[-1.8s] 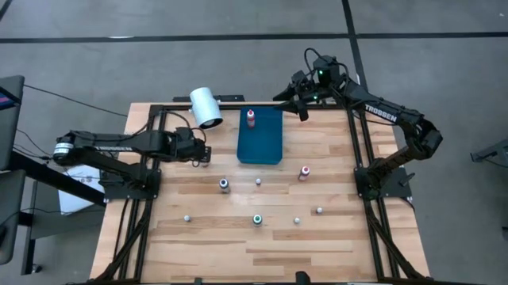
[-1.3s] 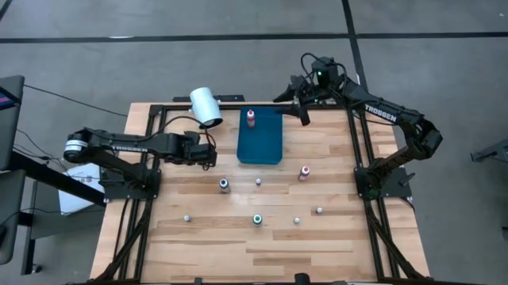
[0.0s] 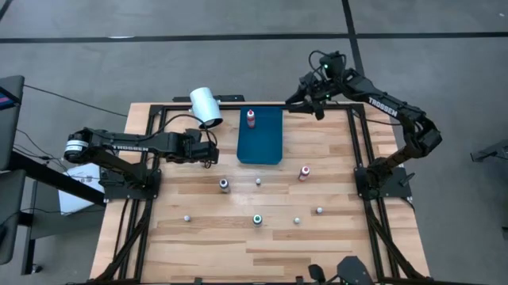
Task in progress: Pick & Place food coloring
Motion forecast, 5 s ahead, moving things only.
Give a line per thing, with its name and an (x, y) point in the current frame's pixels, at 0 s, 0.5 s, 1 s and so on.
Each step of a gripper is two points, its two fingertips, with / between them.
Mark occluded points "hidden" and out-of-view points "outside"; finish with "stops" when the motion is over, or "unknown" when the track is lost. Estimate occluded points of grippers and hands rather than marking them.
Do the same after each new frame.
robot's left gripper: (198, 151)/(205, 152) (198, 151)/(205, 152) (198, 151)/(205, 152) (196, 149)/(203, 150) (198, 150)/(205, 152) (197, 155)/(203, 157) (196, 157)/(202, 159) (196, 157)/(201, 159) (199, 151)/(205, 152) (207, 139)/(213, 140) (228, 123)/(233, 124)
robot's right gripper: (289, 111)/(286, 104) (285, 112)/(284, 105) (287, 101)/(291, 92) (300, 107)/(306, 99) (303, 111)/(309, 104) (304, 111)/(310, 104) (304, 111)/(310, 104) (304, 111)/(310, 104) (306, 108)/(313, 102) (314, 109)/(320, 103) (320, 118)/(326, 113)

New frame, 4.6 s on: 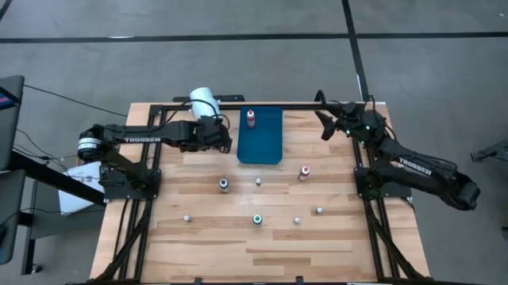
robot's left gripper: (211, 136)/(216, 138) (230, 119)/(235, 121) (241, 114)/(245, 116) (252, 112)/(257, 115) (262, 108)/(266, 112) (261, 111)/(265, 115) (260, 113)/(264, 117) (259, 111)/(263, 115) (259, 112)/(263, 116) (259, 112)/(264, 117) (262, 106)/(268, 113)
robot's right gripper: (316, 111)/(322, 105) (318, 123)/(324, 117) (314, 136)/(319, 129) stops

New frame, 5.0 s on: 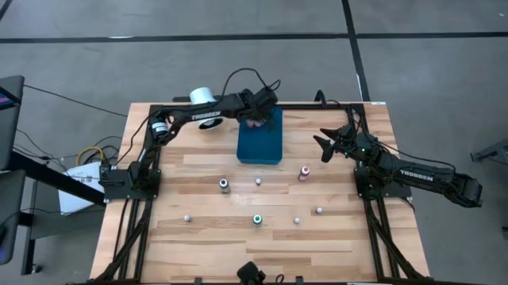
robot's left gripper: (262, 106)/(268, 113) (250, 98)/(255, 106) (239, 101)/(245, 109) (242, 94)/(248, 102) (234, 91)/(241, 99) (222, 111)/(229, 118) (208, 131)/(214, 138) (203, 141)/(207, 148) (198, 147)/(202, 154) (195, 146)/(198, 153) (193, 147)/(196, 154)
robot's right gripper: (314, 136)/(320, 130) (314, 136)/(319, 130) (314, 135)/(319, 129) (312, 138)/(317, 130) (314, 149)/(318, 139) (311, 162)/(314, 152) (314, 172)/(316, 162) (309, 177)/(311, 167) (303, 177)/(305, 167) (301, 176)/(303, 168) (301, 170)/(303, 165)

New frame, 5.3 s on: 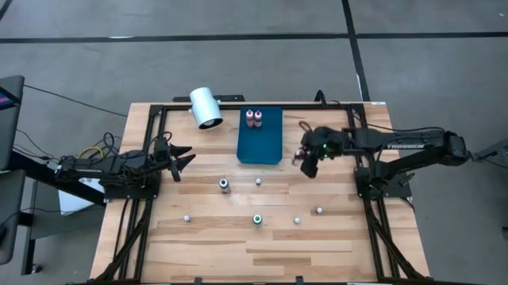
red food coloring bottle: (298, 158) (294, 124) (278, 121) (269, 117) (266, 116) (266, 117) (265, 117) (266, 117) hidden hidden hidden
robot's right gripper: (297, 155)/(299, 150) (295, 123)/(297, 118) (276, 117)/(278, 112) (265, 114)/(268, 110) (264, 112)/(267, 107) (266, 112)/(270, 108) (263, 117)/(266, 112) (263, 116)/(268, 109) (261, 116)/(268, 108) (260, 113)/(266, 104) (269, 119)/(273, 108)

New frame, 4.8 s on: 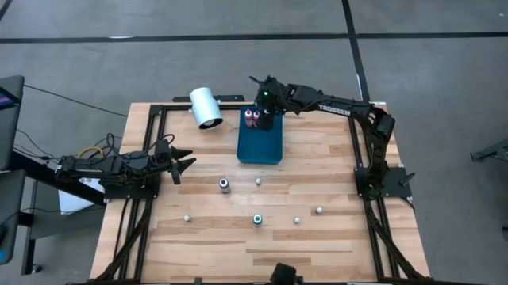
robot's left gripper: (194, 152)/(196, 159) (194, 152)/(196, 159) (194, 152)/(197, 159) (194, 152)/(196, 159) (194, 151)/(196, 157) (196, 156)/(195, 163) (199, 158)/(199, 165) (214, 163)/(214, 171) (223, 174)/(225, 182) (220, 181)/(223, 188) (216, 171)/(222, 176)
robot's right gripper: (262, 114)/(267, 104) (274, 128)/(277, 116) (290, 140)/(294, 128) (304, 146)/(310, 135) (299, 163)/(304, 152) (294, 171)/(296, 160) (301, 160)/(303, 150) (317, 157)/(317, 147) (323, 157)/(324, 147) stops

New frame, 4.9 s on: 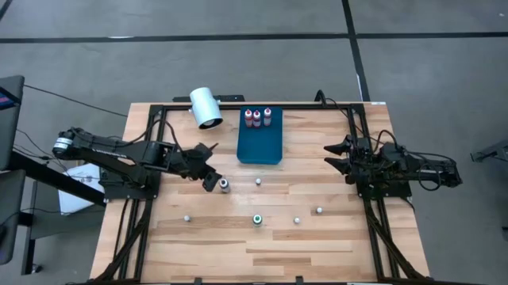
blue food coloring bottle: (225, 186) hidden hidden hidden hidden hidden (247, 149) hidden hidden hidden hidden
robot's left gripper: (217, 171)/(222, 176) (219, 177)/(226, 182) (221, 181)/(228, 186) (224, 183)/(229, 187) (226, 182)/(231, 186) (239, 163)/(243, 168) (243, 145)/(247, 150) (243, 117)/(248, 122) (244, 110)/(250, 114) (249, 115)/(254, 119) (251, 123)/(255, 126)

